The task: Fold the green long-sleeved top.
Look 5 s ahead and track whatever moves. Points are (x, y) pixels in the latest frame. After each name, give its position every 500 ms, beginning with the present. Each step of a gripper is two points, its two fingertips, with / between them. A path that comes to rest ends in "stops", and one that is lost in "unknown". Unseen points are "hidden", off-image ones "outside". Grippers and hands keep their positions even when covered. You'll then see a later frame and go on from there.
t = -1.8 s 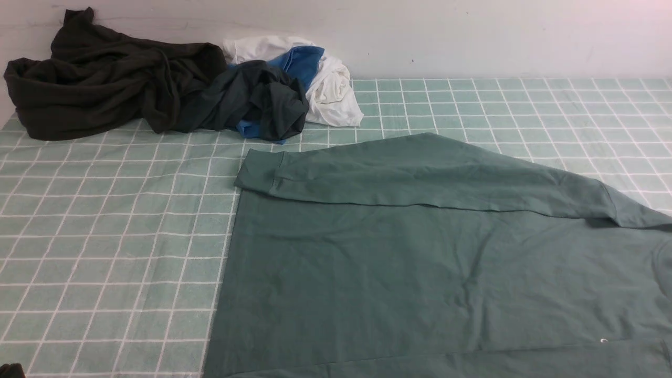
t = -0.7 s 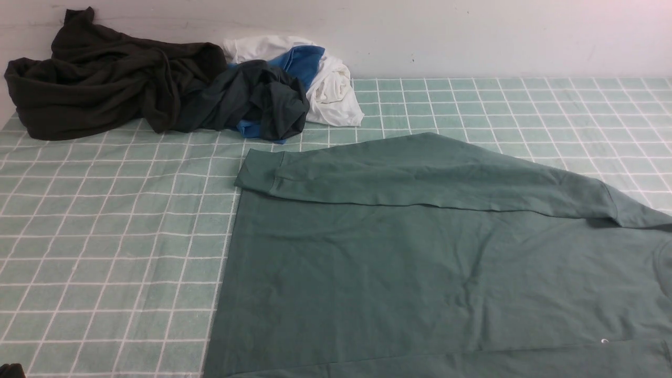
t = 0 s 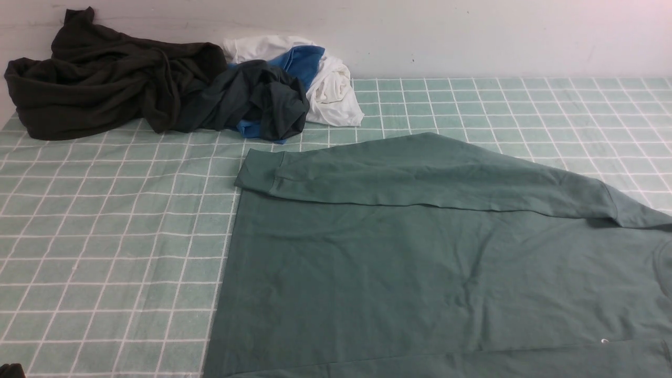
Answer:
robot's left gripper: outside (20, 377)/(20, 377) (59, 352)/(59, 352) (50, 326)/(50, 326) (77, 266)/(77, 266) outside outside (248, 330)/(249, 332) (254, 258)/(255, 260) (261, 244)/(262, 245) (261, 245)/(262, 246)
robot's right gripper: outside outside outside outside outside outside (648, 367)/(648, 367) (649, 354)/(649, 354) outside outside (644, 346)/outside

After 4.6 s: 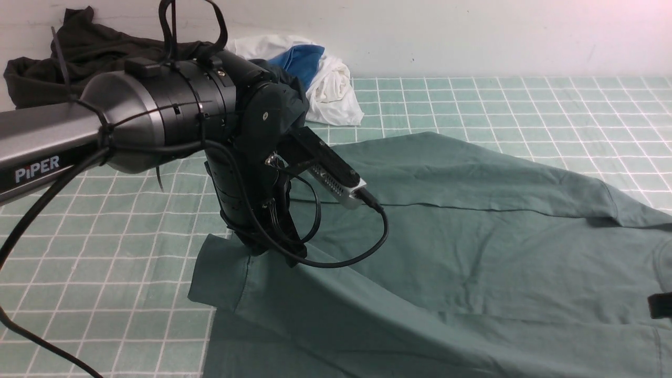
robot's left gripper: (261, 243)/(262, 245) (261, 248)/(263, 250) (265, 247)/(266, 249) (281, 214)/(294, 229) (200, 148)/(236, 158) (229, 183)/(256, 181) (244, 183)/(248, 183) (250, 152)/(252, 152) (244, 221)/(246, 221) (204, 347)/(230, 356) outside
robot's right gripper: outside (644, 344)/outside outside outside outside (647, 275)/outside (646, 273)/outside (643, 267)/outside (639, 271)/(668, 273) (613, 289)/(641, 290) (571, 357)/(594, 339)

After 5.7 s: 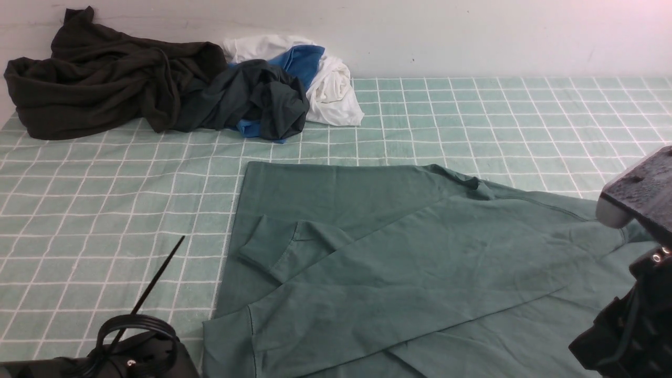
green long-sleeved top: (437, 286) (437, 286) (432, 288) (413, 296) (411, 297) (411, 297) (410, 285) (410, 240) (412, 251) stops
robot's left gripper: outside outside outside outside outside outside (126, 304)/(127, 306) (174, 137)/(175, 138) (180, 122)/(205, 136) (217, 125)/(225, 128) (212, 87)/(212, 87)
robot's right gripper: (583, 352)/(605, 333) (583, 352)/(605, 333) (583, 352)/(605, 332) outside outside outside (612, 286)/(612, 285) (570, 184)/(570, 183) (560, 156)/(580, 141) (481, 198)/(505, 191) (447, 161)/(461, 158)

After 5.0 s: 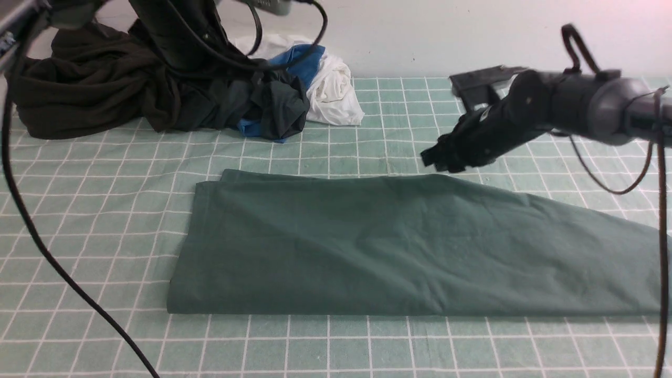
green long-sleeved top: (410, 249) (410, 249) (410, 249) (410, 249) (411, 245) (392, 227) (345, 245) (340, 251) stops
robot's left gripper: (215, 94)/(215, 94) (215, 216)/(215, 216) (231, 261)/(231, 261) (229, 256)/(229, 256) (210, 265)/(210, 265) (103, 242)/(103, 243) outside outside outside outside outside
robot's right gripper: (438, 168)/(452, 165) (600, 151)/(618, 149) outside (667, 298)/outside outside (533, 76)/(536, 74) (255, 202)/(260, 199) (275, 203)/(313, 177) (299, 227)/(331, 205) (438, 139)/(476, 113) (666, 186)/(669, 183)

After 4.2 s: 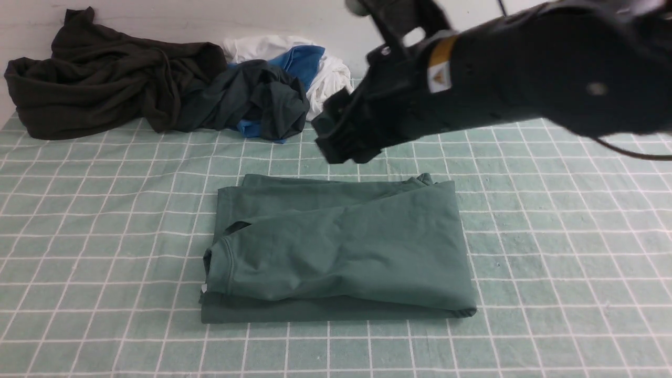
robot's right gripper: (326, 129)/(361, 106) (565, 168)/(592, 149) outside (663, 205)/(663, 205) outside outside outside stops

